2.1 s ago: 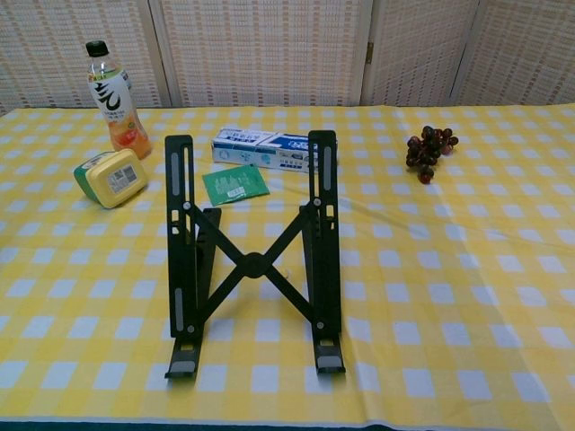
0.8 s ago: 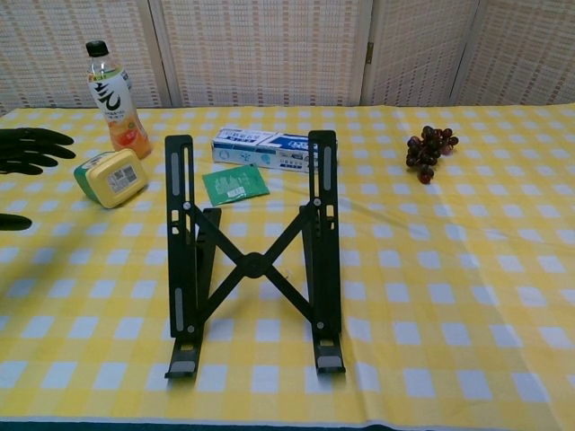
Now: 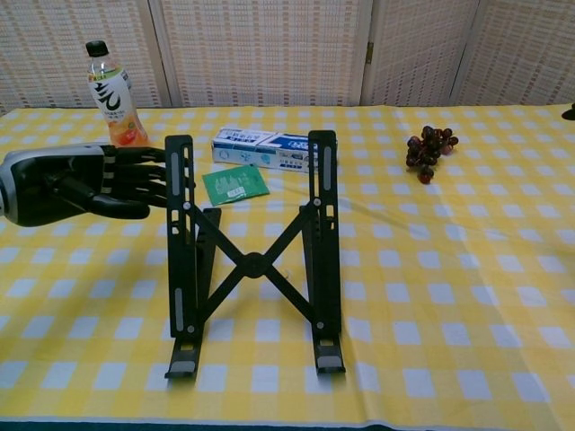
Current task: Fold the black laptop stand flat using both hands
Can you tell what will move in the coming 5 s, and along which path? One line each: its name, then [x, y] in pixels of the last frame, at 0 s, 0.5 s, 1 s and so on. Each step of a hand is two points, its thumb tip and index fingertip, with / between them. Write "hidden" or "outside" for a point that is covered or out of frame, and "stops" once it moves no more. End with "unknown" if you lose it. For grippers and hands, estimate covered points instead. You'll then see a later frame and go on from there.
black folding laptop stand: [254, 257] [253, 257] [250, 258] [245, 263] [245, 265] [244, 264] [241, 269] [241, 275] [241, 275] [241, 280] [241, 282]
left robot hand: [148, 212]/[184, 158] [167, 191]/[199, 160] [139, 201]/[183, 168] [113, 217]/[166, 179] [110, 217]/[165, 178] [110, 209]/[163, 169] [111, 202]/[160, 164] [116, 199]/[164, 163] [122, 196]/[167, 162] [124, 196]/[168, 162] [113, 213]/[170, 163]
right robot hand: [573, 207]/[562, 116] [554, 243]/[504, 149] [486, 247]/[436, 155] [405, 236]/[350, 161] [326, 232]/[274, 193] [301, 228]/[253, 203] [308, 229]/[260, 219] [324, 233]/[274, 231] [335, 237]/[287, 243] [339, 251]/[289, 257] [345, 283]/[289, 245]

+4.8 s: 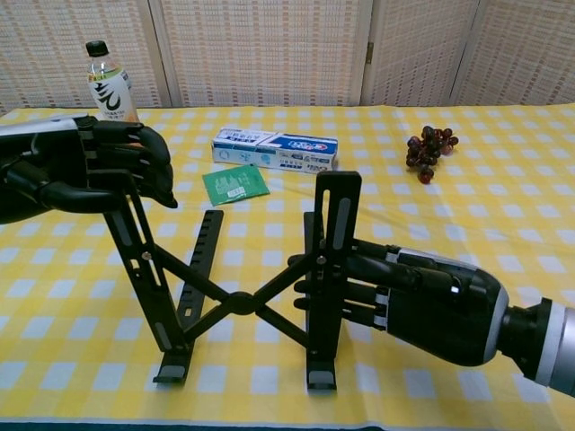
left robot hand: [120, 201]/[167, 164] [102, 231]/[175, 162] [97, 286]/[179, 182] [138, 323]/[202, 230] [153, 300]/[202, 221] [161, 292]/[200, 224] [162, 300]/[198, 245] [164, 302]/[197, 256] [166, 302]/[199, 264] [167, 303]/[201, 267] [152, 299]/[199, 246]
right robot hand: [337, 263]/[287, 261] [357, 313]/[290, 222] [379, 262]/[301, 158] [376, 271]/[296, 165] [384, 288]/[296, 177] [389, 296]/[298, 183] [389, 291]/[302, 181] [387, 288]/[304, 181] [386, 283]/[307, 179] [386, 284]/[309, 180] [380, 293]/[308, 188]

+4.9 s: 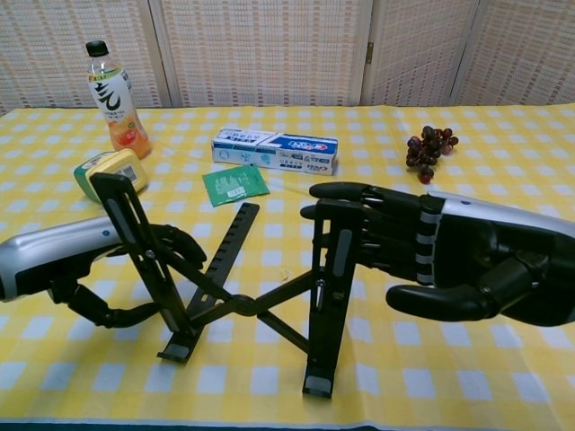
black folding laptop stand: [244, 286] [244, 286] [259, 286] [271, 287] [271, 289] stops
left robot hand: [161, 306]/[206, 260] [117, 270]/[171, 190] [106, 236]/[155, 159] [103, 210]/[149, 136] [138, 223]/[189, 150] [185, 243]/[236, 166] [212, 245]/[258, 170] [220, 246]/[262, 170] [221, 247]/[261, 172] [225, 250]/[263, 176] [238, 256]/[276, 180]
right robot hand: [386, 296]/[310, 190] [354, 277]/[298, 180] [380, 206]/[350, 125] [410, 148]/[398, 74] [433, 168]/[411, 92] [392, 252]/[377, 231] [365, 289]/[366, 274] [359, 306]/[364, 290] [351, 310]/[354, 294] [339, 307]/[341, 292] [320, 303]/[323, 288]

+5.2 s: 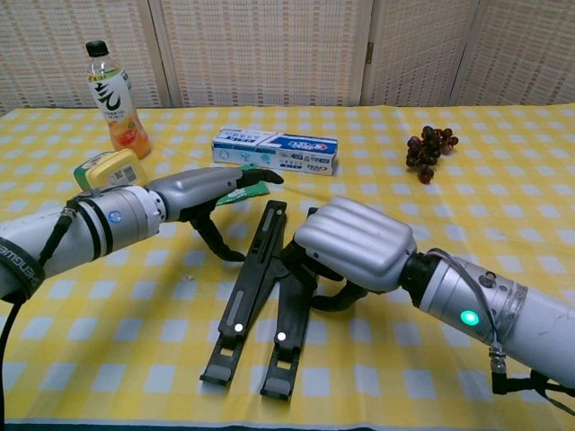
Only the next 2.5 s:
black folding laptop stand: [273, 293] [272, 295] [272, 295] [272, 295] [272, 298] [283, 285]
left robot hand: [245, 259]/[283, 181] [230, 247]/[265, 167] [186, 213]/[214, 130] [170, 203]/[195, 122] [167, 202]/[191, 121] [166, 199]/[189, 118]
right robot hand: [311, 302]/[314, 286] [311, 305]/[291, 282] [317, 310]/[238, 267] [309, 317]/[219, 275] [303, 313]/[239, 286] [308, 300]/[259, 280]

